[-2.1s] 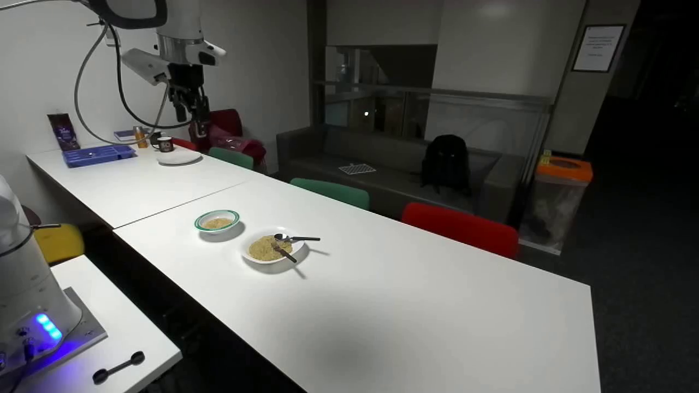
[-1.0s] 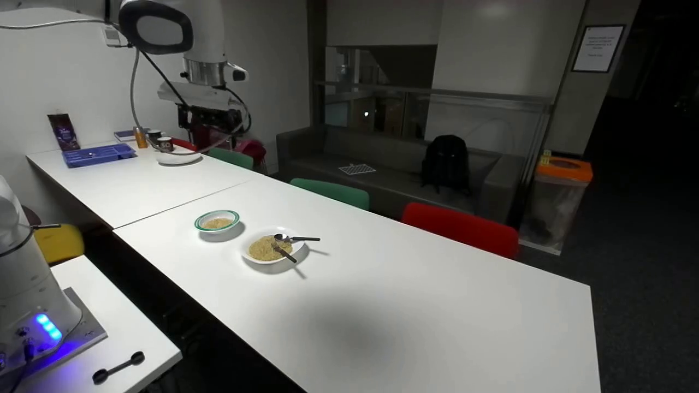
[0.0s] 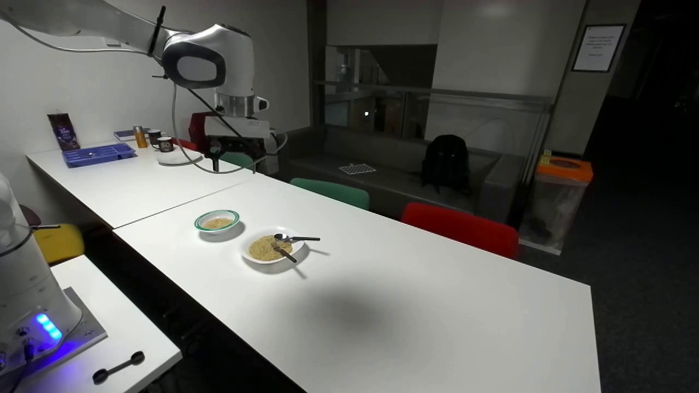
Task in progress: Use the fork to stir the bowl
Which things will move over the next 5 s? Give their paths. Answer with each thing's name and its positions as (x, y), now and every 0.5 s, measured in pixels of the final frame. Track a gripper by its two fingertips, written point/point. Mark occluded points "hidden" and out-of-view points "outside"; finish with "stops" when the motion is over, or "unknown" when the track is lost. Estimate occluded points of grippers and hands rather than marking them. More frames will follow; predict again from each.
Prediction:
gripper: (253, 174)/(220, 174) (259, 182)/(227, 187) (277, 208)/(247, 214) (278, 215)/(248, 219) (278, 215)/(248, 219) (276, 216)/(247, 220) (276, 223)/(245, 226) (276, 225)/(246, 226) (272, 225)/(243, 227) (276, 224)/(248, 227) (274, 232)/(246, 235)

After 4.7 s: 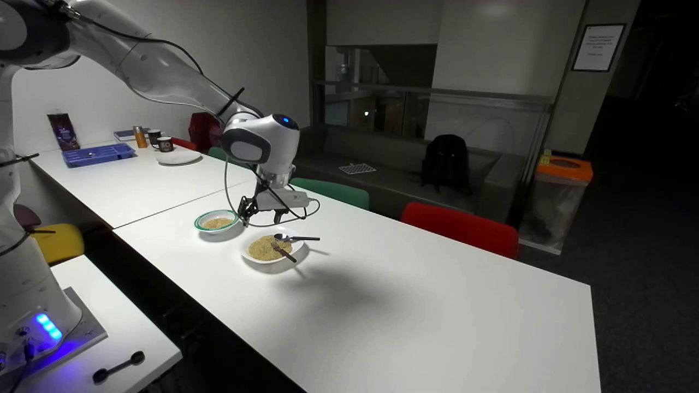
gripper: (275, 225)/(247, 227) (275, 238)/(247, 242) (281, 240)/(253, 244) (286, 238)/(259, 242) (295, 237)/(269, 244) (294, 241)/(268, 248) (295, 250)/(270, 258) (295, 256)/(269, 265) (297, 257)/(272, 265) (302, 253)/(277, 262) (299, 258)/(279, 264)

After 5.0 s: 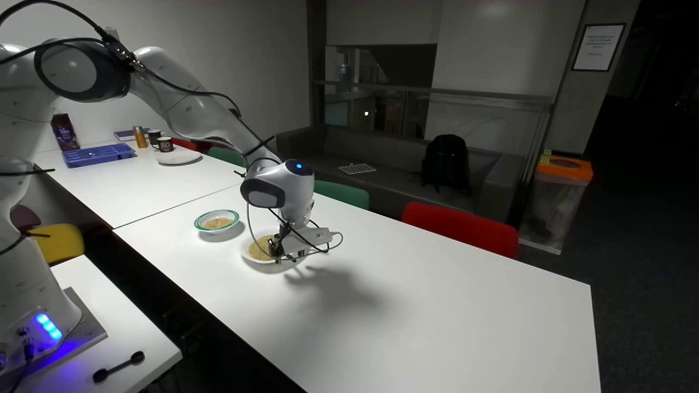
black-handled fork: (284, 252) (284, 252) (284, 252) (284, 252) (284, 252) (284, 252) (285, 252) (287, 252) (288, 251) (289, 247) (288, 238)
gripper: (299, 258)/(279, 264) (296, 264)/(283, 267) (301, 262)/(284, 267) (303, 260)/(286, 266) (301, 262)/(288, 266) (302, 261)/(288, 266) (303, 261)/(289, 265) (297, 263)/(294, 264) (298, 263)/(294, 264) (300, 258)/(297, 259) (301, 248)/(298, 249)

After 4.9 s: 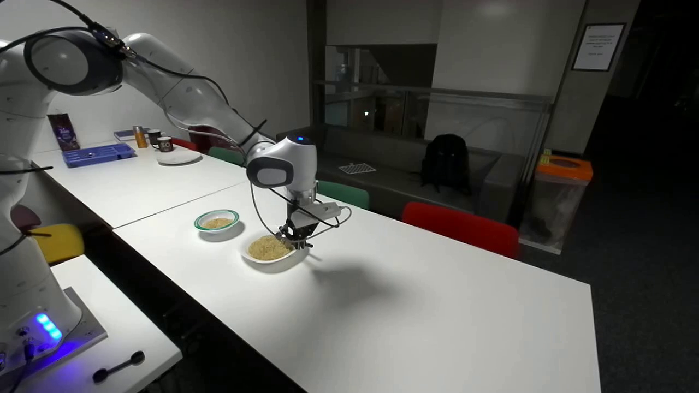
black-handled fork: (288, 239) (284, 230) (282, 214) (284, 212) (284, 214) (284, 214) (283, 214) (280, 214) (277, 215) (273, 211) (265, 201)
gripper: (301, 249)/(299, 250) (295, 238)/(292, 240) (292, 217)/(289, 218) (293, 212)/(290, 214) (292, 213)/(289, 214) (292, 213)/(289, 214) (292, 213)/(289, 214) (291, 213)/(288, 215) (288, 211)/(285, 213) (282, 201)/(280, 203) (275, 191)/(273, 193)

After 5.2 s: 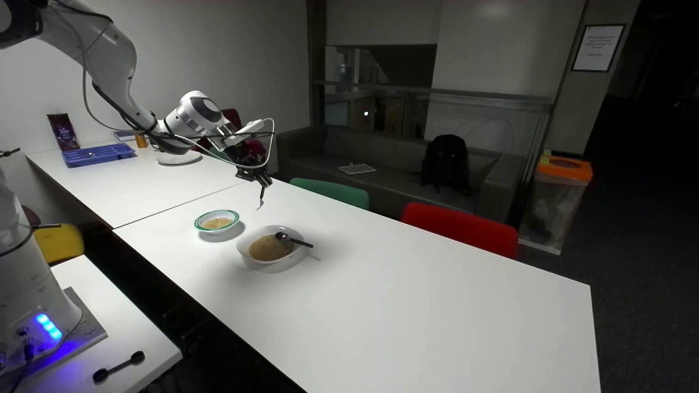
black-handled fork: (261, 196) (246, 196) (236, 199) (232, 200) (231, 201) (228, 203) (223, 204) (223, 205) (225, 206) stops
gripper: (271, 185)/(269, 186) (256, 182)/(255, 184) (245, 186)/(244, 187) (241, 185)/(240, 186) (241, 186)/(240, 187) (240, 190)/(239, 191) (234, 190)/(232, 192) (233, 190)/(232, 191) (232, 194)/(230, 195) (236, 193)/(234, 195) (239, 192)/(237, 193)

